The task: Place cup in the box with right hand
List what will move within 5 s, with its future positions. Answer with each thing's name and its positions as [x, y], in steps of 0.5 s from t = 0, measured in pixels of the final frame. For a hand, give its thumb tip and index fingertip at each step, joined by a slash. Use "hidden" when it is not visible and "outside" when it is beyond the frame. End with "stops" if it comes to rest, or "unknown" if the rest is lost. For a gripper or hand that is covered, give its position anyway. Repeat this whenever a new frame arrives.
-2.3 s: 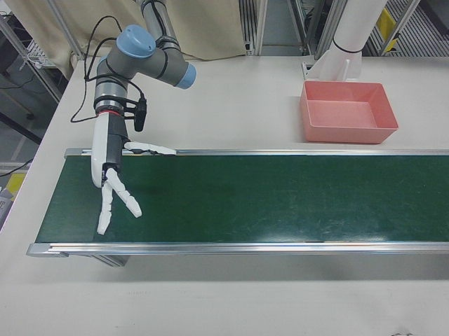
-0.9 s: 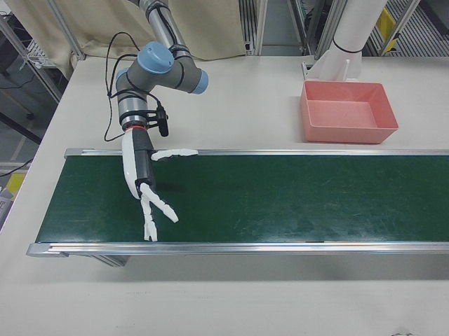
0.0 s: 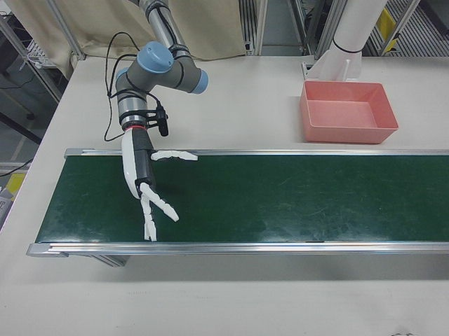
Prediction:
blue plastic cup: hidden hidden hidden hidden hidden hidden hidden hidden hidden [419, 185] [399, 185]
white five-fingered robot hand: [196, 158]/[177, 220] [196, 158]/[176, 220] [195, 163]/[176, 220] [194, 170]/[176, 220] [193, 175]/[175, 221] [195, 169]/[175, 222] [198, 162]/[174, 223] [200, 158]/[174, 223] [201, 160]/[175, 224] [202, 161]/[175, 225] [212, 159]/[189, 222]

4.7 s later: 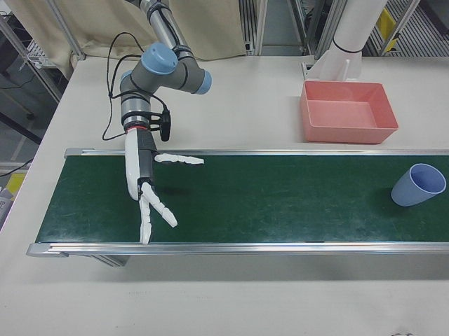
blue plastic cup: [419, 185] [389, 185] [361, 185] [334, 185] [307, 184] [279, 184] [255, 184] [238, 184] [221, 184] [232, 171] [286, 139]
white five-fingered robot hand: [203, 162]/[175, 225] [218, 158]/[196, 221] [224, 158]/[206, 220] [228, 158]/[211, 220] [230, 159]/[214, 220] [232, 160]/[216, 219] [232, 162]/[218, 218] [230, 166]/[220, 214] [228, 170]/[221, 210] [243, 159]/[247, 193] [284, 124]/[310, 154]

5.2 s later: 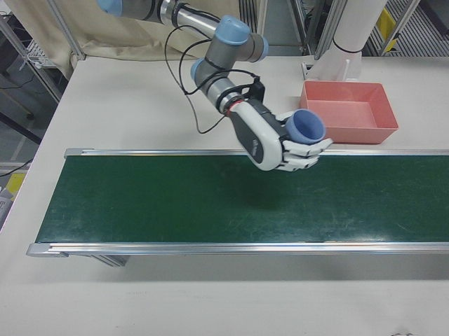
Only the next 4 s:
blue plastic cup: [303, 129] [340, 100] [364, 83] [358, 94] [351, 106] [347, 114] [350, 114] stops
white five-fingered robot hand: [297, 112]/[331, 141] [332, 87]/[365, 107] [357, 67]/[389, 84] [359, 62]/[389, 88] [360, 57]/[389, 91] [359, 55]/[388, 98] [356, 59]/[387, 114] [343, 69]/[372, 135] [264, 116]/[265, 190]

